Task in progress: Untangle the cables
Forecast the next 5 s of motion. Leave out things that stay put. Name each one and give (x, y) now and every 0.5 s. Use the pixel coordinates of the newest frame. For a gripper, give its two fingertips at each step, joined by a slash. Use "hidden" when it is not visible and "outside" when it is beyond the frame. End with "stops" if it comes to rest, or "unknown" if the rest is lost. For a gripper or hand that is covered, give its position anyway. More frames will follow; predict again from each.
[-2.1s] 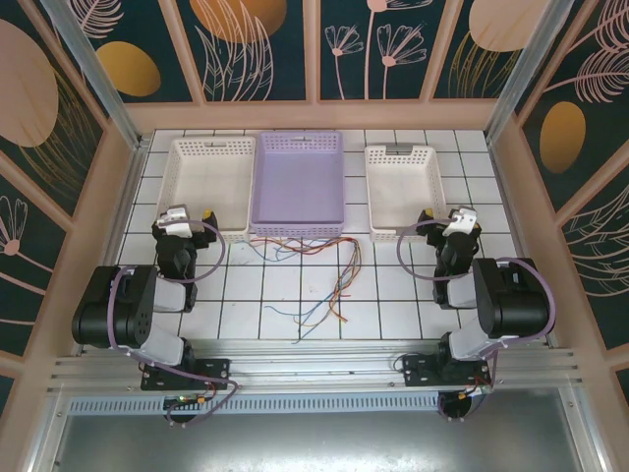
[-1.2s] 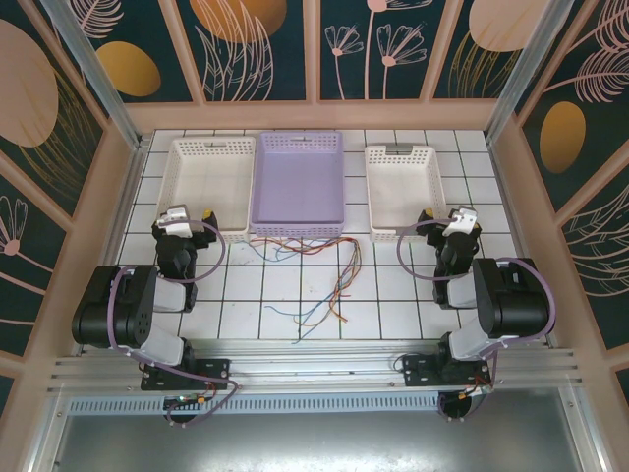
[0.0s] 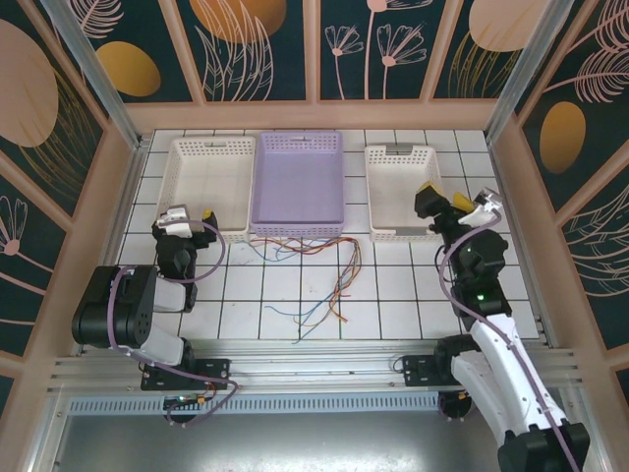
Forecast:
multicoloured cable bundle: (316, 276) (316, 276) (316, 276) (316, 276) (314, 274) (313, 254) (313, 239) (308, 240) (293, 245) (288, 253) (281, 258)
red cable: (319, 255) (319, 255) (319, 255) (319, 254) (314, 250) (311, 232) (309, 220) (298, 224) (279, 233) (272, 244) (263, 251)
pair of red cables: (330, 266) (330, 266) (330, 266) (330, 266) (326, 264) (323, 244) (321, 229) (313, 230) (298, 233) (291, 241) (283, 245)
robot's left gripper: (170, 216)/(205, 211) (170, 216)/(205, 211) (160, 196)/(195, 188) (152, 202)/(183, 186) (169, 212)/(197, 199) (177, 214)/(204, 202) (197, 214)/(220, 206) (214, 210)/(232, 210) (241, 212)/(256, 218) (257, 218)/(268, 228) (261, 223)/(273, 234)
robot's right gripper: (428, 183)/(454, 194) (367, 226)/(396, 230) (347, 254)/(378, 255) (339, 264)/(363, 265) (340, 261)/(345, 261) (341, 252)/(342, 252) (341, 217)/(342, 217) (329, 220)/(330, 220) (312, 224)/(313, 223) (305, 227)/(305, 226) (297, 231)/(297, 230)

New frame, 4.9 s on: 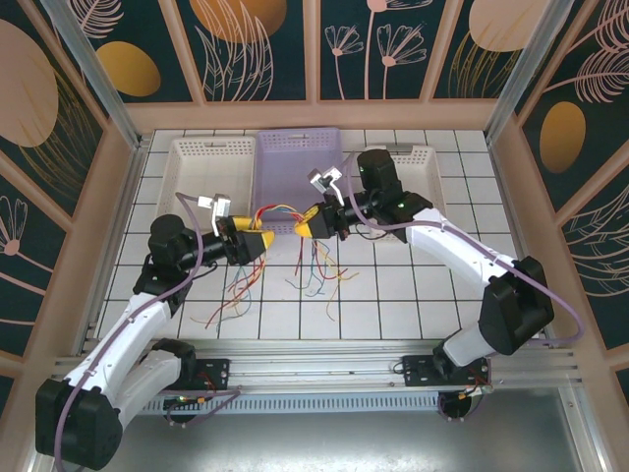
multicoloured cable bundle: (281, 258) (282, 247) (283, 236) (284, 227) (285, 220) (284, 216) (284, 219) (286, 223) (296, 218) (306, 213) (314, 207)
red cable: (263, 251) (266, 241) (268, 229) (270, 221) (274, 215) (274, 213) (275, 216) (277, 218) (289, 212) (302, 206) (313, 201)
pair of red cables: (283, 245) (284, 235) (285, 223) (286, 215) (287, 208) (286, 206) (287, 208) (290, 211) (299, 207) (309, 203) (317, 198)
robot's left gripper: (261, 222)/(273, 233) (265, 227)/(270, 232) (266, 225)/(266, 225) (267, 183)/(267, 183) (279, 186)/(279, 186) (281, 196)/(282, 197) (285, 201)/(285, 202) (287, 204)/(287, 204) (289, 207)/(289, 207) (290, 208)/(294, 216) (290, 211)/(296, 224)
robot's right gripper: (297, 230)/(297, 230) (295, 229)/(295, 229) (295, 220)/(295, 219) (323, 203)/(329, 194) (339, 229)/(349, 217) (342, 236)/(352, 230) (335, 226)/(346, 218) (330, 231)/(339, 222) (330, 223)/(333, 220) (336, 216)/(336, 216) (351, 195)/(351, 195)

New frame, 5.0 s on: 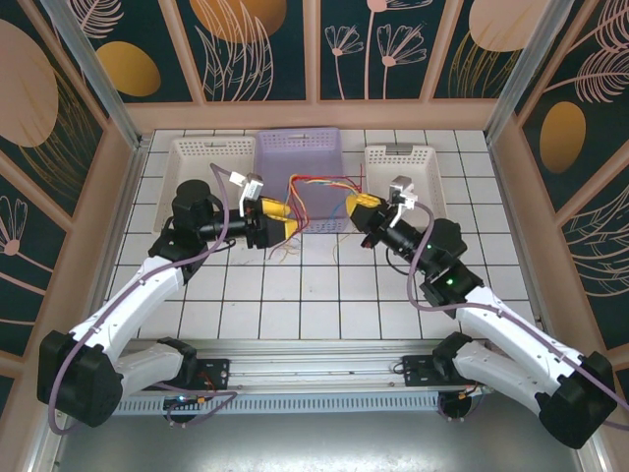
multicoloured cable bundle: (314, 207) (320, 203) (313, 206) (298, 220) (282, 235) (279, 245) (282, 250) stops
red cable: (313, 201) (318, 195) (312, 199) (291, 217) (269, 237) (268, 252) (279, 260) (270, 258) stops
pair of red cables: (317, 198) (324, 192) (317, 195) (300, 211) (281, 228) (278, 239) (283, 242) stops
robot's left gripper: (290, 210)/(296, 223) (288, 210)/(295, 222) (288, 210)/(294, 220) (289, 211)/(289, 211) (283, 203)/(283, 203) (283, 205)/(283, 205) stops
robot's right gripper: (350, 198)/(350, 198) (357, 188)/(357, 188) (352, 193)/(352, 193) (349, 199)/(349, 199) (346, 215)/(354, 210) (317, 240)/(327, 233) (304, 253)/(312, 246) (297, 243)/(307, 237) (303, 244)/(313, 240) (306, 238)/(315, 234) (298, 234)/(308, 230)

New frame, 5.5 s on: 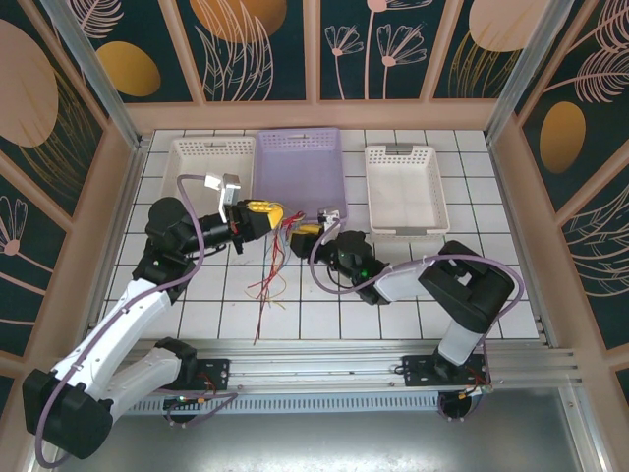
multicoloured cable bundle: (279, 253) (279, 252) (279, 252) (289, 232) (295, 229) (290, 226) (304, 224) (295, 226) (292, 223) (285, 222) (290, 219)
red cable: (275, 262) (275, 262) (275, 262) (287, 239) (297, 235) (277, 231) (295, 240) (283, 243) (278, 239) (275, 240) (286, 234)
pair of red cables: (279, 246) (279, 245) (280, 245) (295, 228) (304, 226) (287, 218) (301, 217) (292, 220) (287, 217) (284, 216) (290, 212)
robot's left gripper: (281, 210)/(281, 210) (282, 212)/(282, 212) (281, 214)/(281, 214) (270, 199)/(270, 199) (266, 192)/(266, 192) (273, 177)/(273, 177) (283, 173)/(283, 173) (294, 175)/(294, 175) (294, 171)/(294, 171) stops
robot's right gripper: (291, 232)/(301, 228) (276, 226)/(285, 223) (291, 218)/(291, 218) (338, 227)/(338, 227) (361, 225)/(361, 225) (343, 246)/(352, 242) (308, 268)/(316, 259) (289, 277)/(296, 266) (270, 291)/(276, 280) (255, 304)/(260, 293) (260, 294)/(260, 294)

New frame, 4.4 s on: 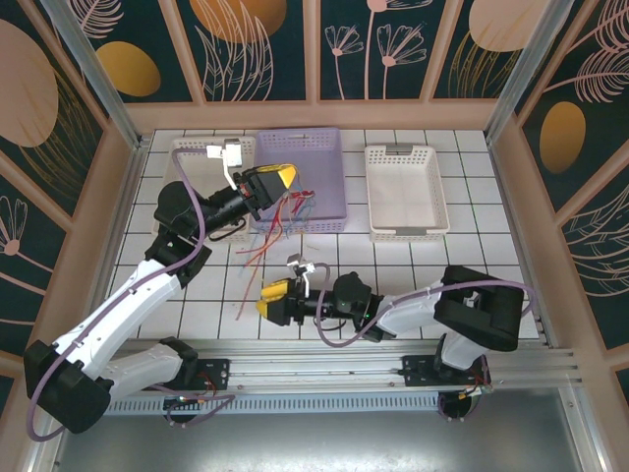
multicoloured cable bundle: (284, 222) (290, 220) (291, 218) (294, 224) (292, 219) (269, 232) (228, 235) (256, 242) (267, 262) (267, 273) (267, 273)
red cable: (273, 241) (283, 235) (299, 231) (322, 223) (337, 221) (369, 225) (405, 220) (405, 186) (376, 158) (326, 153) (294, 169)
pair of red cables: (282, 217) (290, 212) (294, 213) (307, 222) (310, 218) (282, 227) (232, 232) (261, 234) (274, 253) (280, 264) (283, 264)
robot's left gripper: (293, 169)/(293, 169) (293, 168)/(293, 168) (277, 163)/(277, 163) (273, 170)/(273, 170) (260, 178)/(260, 178) (224, 183)/(224, 183) (186, 192)/(186, 192) (211, 194)/(211, 194) (254, 210)/(254, 210) (266, 223)/(266, 223) (268, 224)/(268, 224)
robot's right gripper: (258, 303)/(263, 292) (257, 295)/(257, 295) (305, 282)/(305, 282) (376, 259)/(376, 259) (415, 255)/(415, 255) (449, 248)/(449, 248) (461, 247)/(461, 247) (448, 220)/(448, 220) (412, 169)/(412, 169) (354, 155)/(354, 155) (318, 167)/(318, 167)

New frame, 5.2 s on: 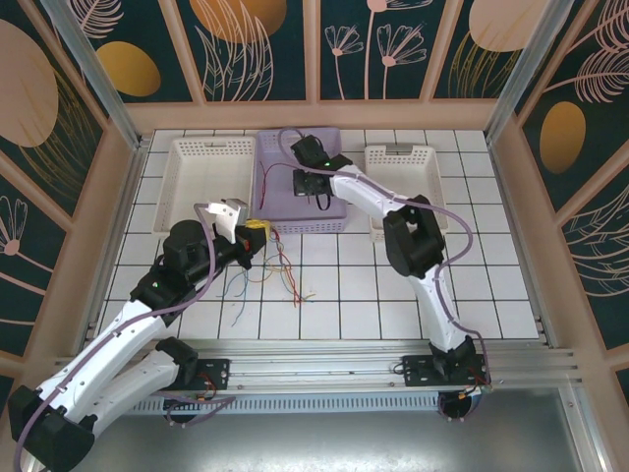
multicoloured cable bundle: (267, 273) (267, 273) (267, 273) (267, 273) (267, 273) (267, 273) (287, 264) (306, 253) (301, 238) (293, 238) (268, 239)
red cable: (284, 178) (289, 187) (297, 194) stops
pair of red cables: (283, 264) (283, 264) (283, 264) (283, 264) (283, 264) (282, 264) (312, 246) (343, 227) (377, 217) (395, 214) (419, 218)
robot's left gripper: (268, 224)/(268, 224) (268, 225)/(268, 225) (268, 225)/(268, 225) (269, 225)/(269, 225) (269, 225)/(269, 225) (268, 225)/(268, 225) (266, 224)/(266, 224) (254, 220)/(254, 220) (240, 215)/(240, 215) (223, 211)/(223, 211) (186, 208)/(186, 208)
robot's right gripper: (308, 184)/(308, 184) (303, 192)/(310, 192) (300, 173)/(313, 172) (288, 224)/(300, 220) (284, 267)/(293, 260) (282, 265)/(286, 262) (318, 242)/(318, 242) (384, 224)/(384, 224) (429, 220)/(429, 220) (439, 219)/(439, 219) (458, 232)/(458, 232)

